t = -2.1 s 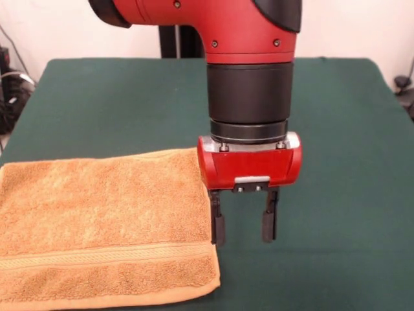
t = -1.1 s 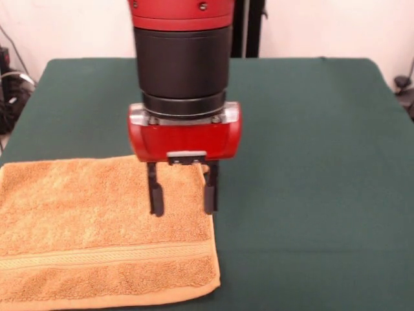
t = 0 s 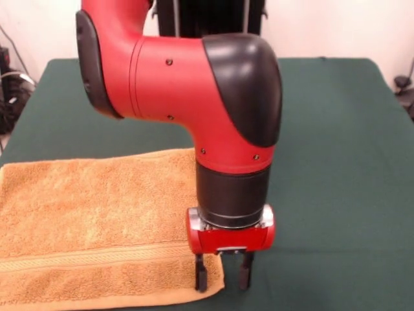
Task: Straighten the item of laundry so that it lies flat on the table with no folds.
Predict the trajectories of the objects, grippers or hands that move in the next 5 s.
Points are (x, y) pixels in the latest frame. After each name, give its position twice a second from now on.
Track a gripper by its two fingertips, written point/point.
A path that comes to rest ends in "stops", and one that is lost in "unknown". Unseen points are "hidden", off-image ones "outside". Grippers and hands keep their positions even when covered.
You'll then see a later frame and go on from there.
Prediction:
gripper: (243, 288)/(211, 290) (238, 268)/(205, 270) (217, 269)/(184, 269) (221, 274)/(191, 274) (225, 276)/(194, 275) (226, 276)/(195, 275) (234, 275)/(203, 274) (233, 279)/(208, 278) (219, 282)/(219, 282) stops

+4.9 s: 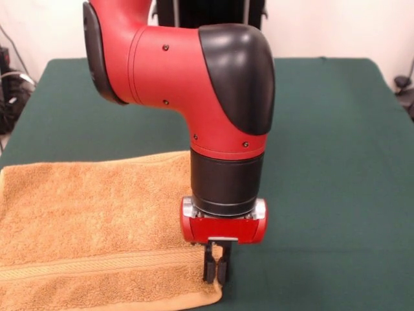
orange towel: (102, 237) (102, 237) (102, 237) (102, 238) (108, 243) (127, 254) (148, 265) (153, 268) stops
gripper: (219, 282)/(219, 282) (219, 282)/(219, 282) (219, 281)/(219, 281) (219, 279)/(219, 279) (229, 284)/(229, 284) (259, 293)/(259, 293) outside outside outside outside outside

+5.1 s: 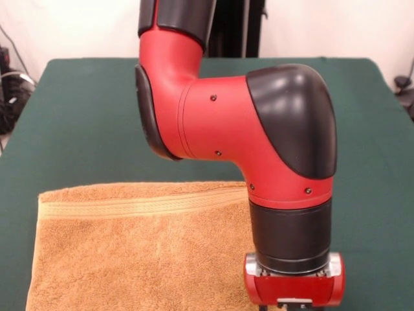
gripper: outside outside outside outside outside outside outside (265, 283)/(222, 280) (211, 240)/(178, 237) (179, 242)/(150, 240) (183, 266)/(153, 264)

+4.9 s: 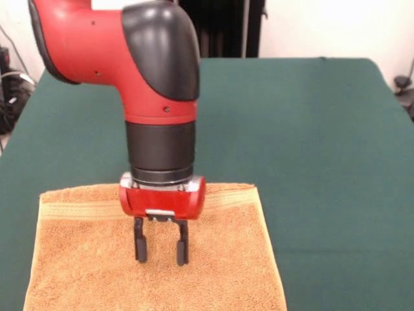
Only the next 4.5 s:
orange towel: (153, 270) (159, 271) (161, 270) (163, 269) (164, 268) (164, 268) (163, 266) (162, 264) stops
gripper: (178, 263)/(148, 260) (212, 274)/(182, 272) (217, 268)/(187, 266) (234, 255)/(205, 253) (241, 245)/(212, 243) (243, 230)/(216, 227) (247, 208)/(221, 205) (239, 199)/(214, 195) (228, 178)/(204, 174) (242, 159)/(218, 154)

